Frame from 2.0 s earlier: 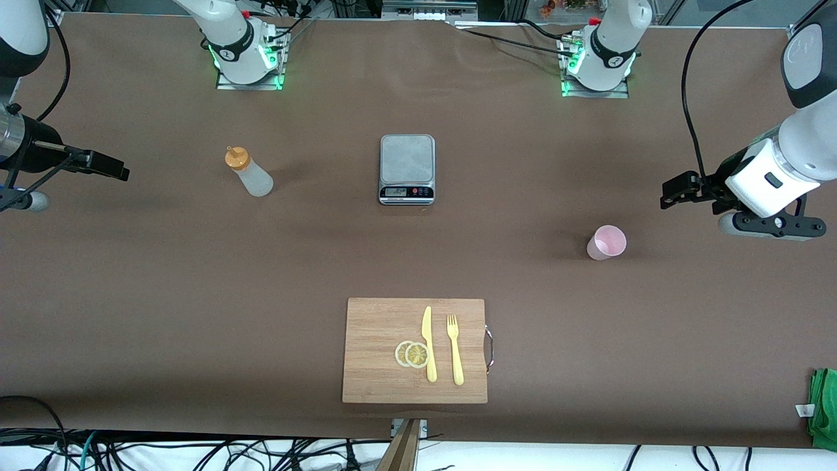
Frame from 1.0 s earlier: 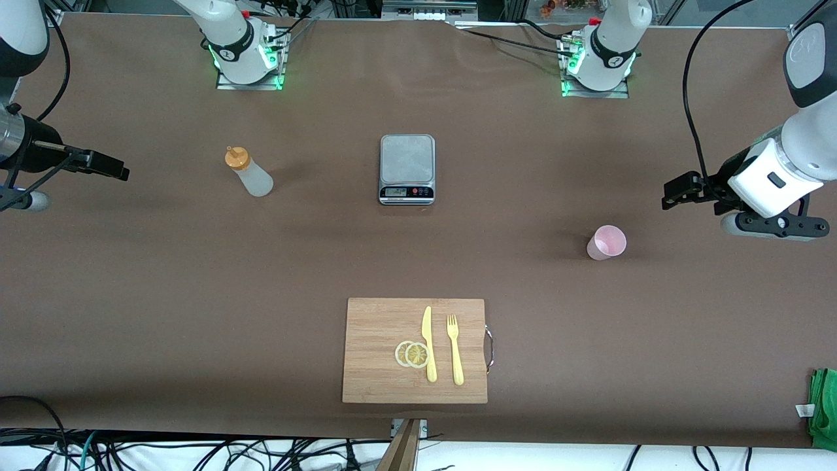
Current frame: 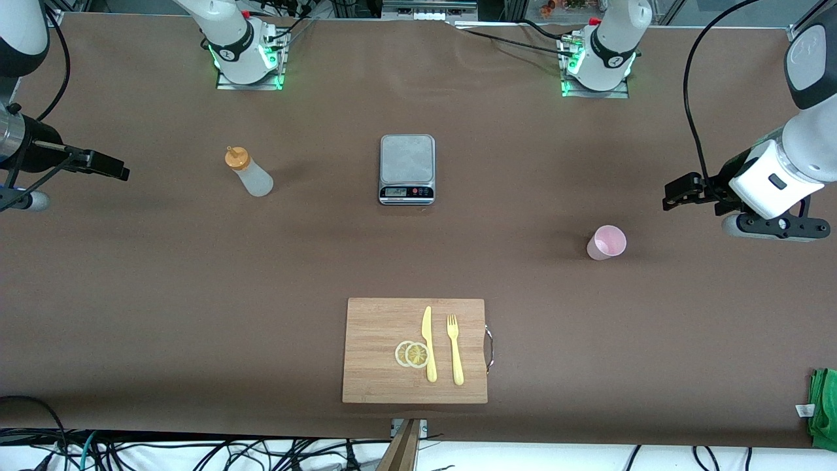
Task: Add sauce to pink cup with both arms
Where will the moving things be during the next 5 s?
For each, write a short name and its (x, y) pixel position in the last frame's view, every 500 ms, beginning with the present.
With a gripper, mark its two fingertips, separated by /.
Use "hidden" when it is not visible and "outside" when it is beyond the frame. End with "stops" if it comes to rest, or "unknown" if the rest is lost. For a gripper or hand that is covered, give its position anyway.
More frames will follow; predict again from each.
robot's left gripper: (666, 205)/(714, 209) (666, 205)/(714, 209) (665, 206)/(713, 211) (665, 207)/(713, 211) (667, 208)/(714, 212) (668, 219)/(713, 221) (643, 241)/(683, 242) (626, 241)/(664, 242) (617, 243)/(652, 245) (610, 240)/(643, 242) (617, 241)/(627, 241)

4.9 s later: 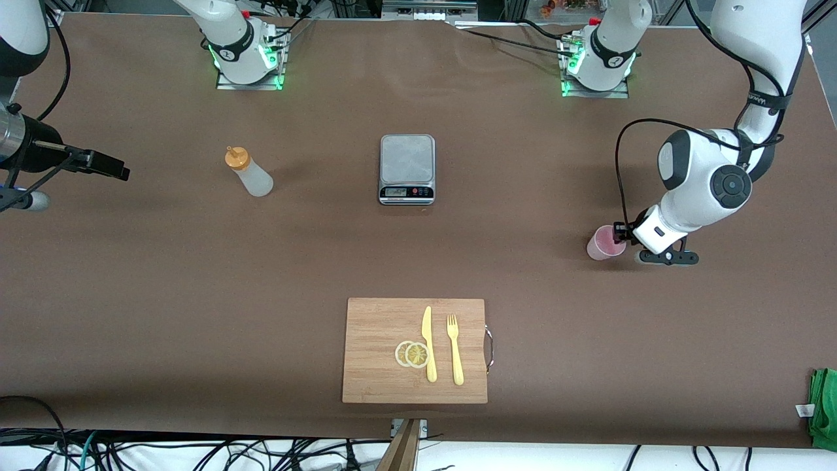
pink cup: (607, 242) (608, 244) (558, 238) (477, 185) (424, 150) (418, 148) (413, 146) hidden (413, 143) stops
robot's left gripper: (615, 240)/(632, 241) (622, 244)/(623, 244) (574, 239)/(575, 240) (476, 183)/(478, 183) (436, 138)/(437, 138) (420, 134)/(421, 134) (421, 140)/(422, 140) (410, 148)/(430, 146) (415, 153)/(453, 151) (473, 192)/(516, 186) (603, 221)/(649, 219)
robot's right gripper: (78, 167)/(125, 175) (78, 167)/(125, 175) (78, 167)/(125, 175) (78, 167)/(125, 175) (78, 167)/(125, 175) (78, 167)/(125, 175) (79, 167)/(125, 175) (108, 188)/(147, 178) (150, 202)/(172, 173) (180, 191)/(187, 155) (208, 188)/(205, 152)

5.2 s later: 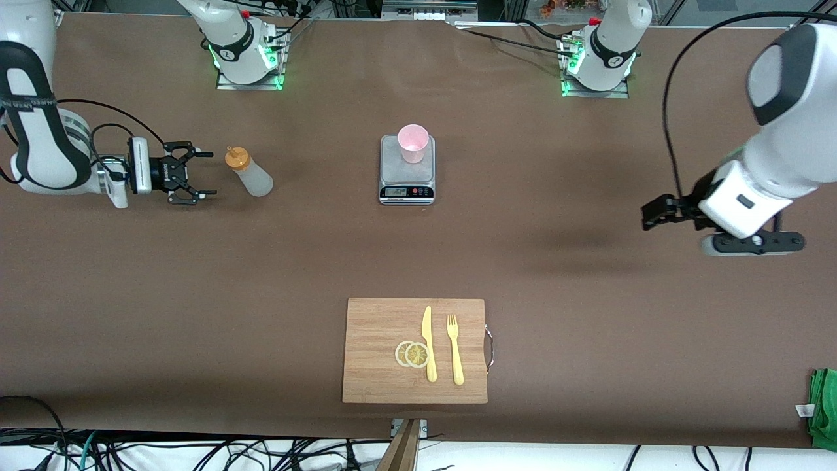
sauce bottle with orange cap: (250, 173) (250, 173) (250, 173) (250, 173) (250, 173) (251, 176) (248, 182) (244, 187) (250, 189) (267, 186) (300, 174)
robot's left gripper: (645, 225)/(694, 224) (693, 223)/(743, 226) stops
robot's right gripper: (216, 190)/(213, 156) (234, 187)/(230, 156) (248, 189)/(243, 158) (258, 191)/(252, 160) (262, 192)/(257, 161) (266, 188)/(262, 167) (265, 188)/(262, 172) (255, 197)/(251, 179) (258, 203)/(254, 183) (268, 198)/(264, 178) (296, 187)/(294, 166)

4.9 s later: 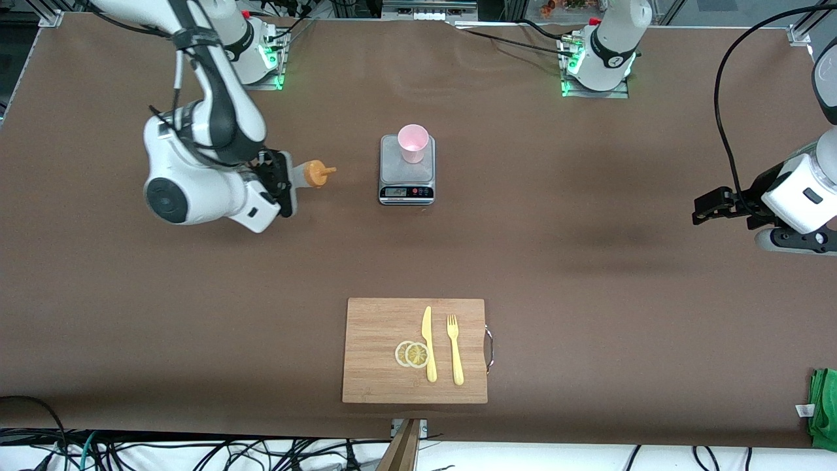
sauce bottle with orange cap: (294, 177) (332, 160) (346, 147) (346, 140) (349, 135) stops
robot's right gripper: (291, 189)/(289, 169) (318, 173)/(316, 152) (326, 158)/(327, 138) (333, 151)/(334, 131) (332, 145)/(333, 125) (337, 150)/(338, 129) (334, 154)/(336, 134) (333, 148)/(335, 127) stops

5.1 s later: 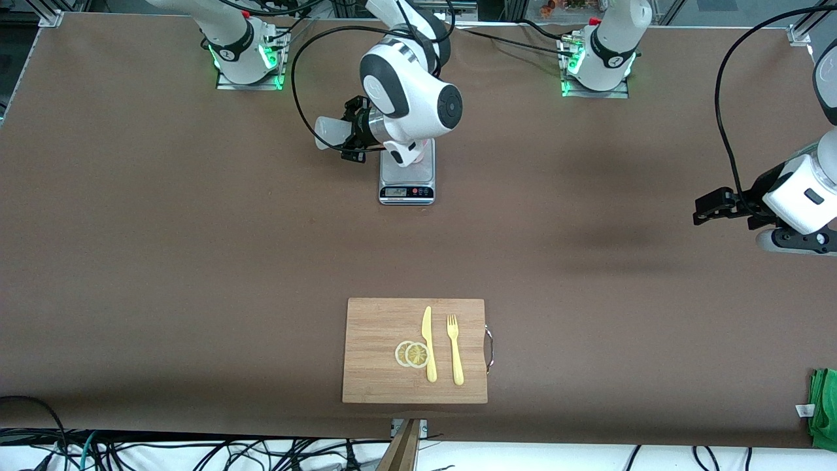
sauce bottle with orange cap: (351, 135) (359, 145) (352, 156) (332, 168) (273, 175) (222, 171) (210, 176) (210, 184) (212, 193) stops
robot's right gripper: (336, 146)/(337, 125) (344, 156)/(347, 135) (348, 172)/(351, 150) (332, 185)/(333, 162) (283, 195)/(279, 172) (235, 184)/(228, 163) (225, 185)/(220, 166) (226, 194)/(222, 175) (226, 204)/(223, 185) (228, 206)/(225, 184) (211, 215)/(205, 182)

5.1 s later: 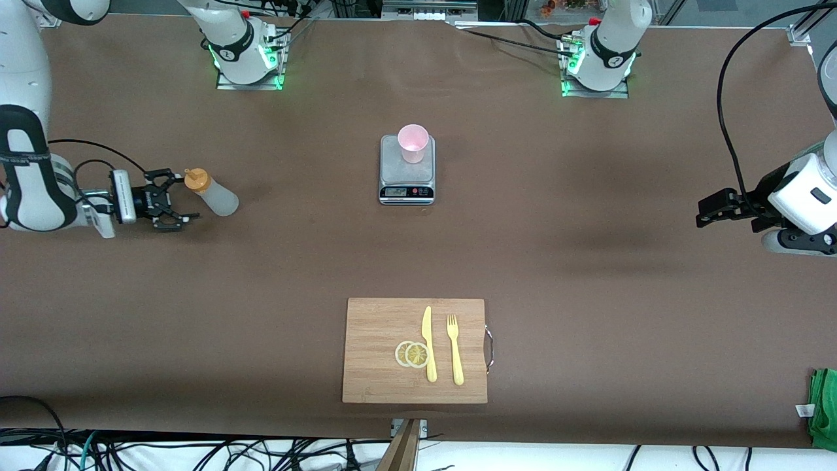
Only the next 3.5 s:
robot's right gripper: (197, 212)/(192, 180) (114, 199)/(114, 162) (96, 194)/(115, 160) (99, 193)/(136, 174) (86, 176)/(134, 178) (48, 164)/(100, 172) (19, 160)/(68, 169) (22, 161)/(72, 169)

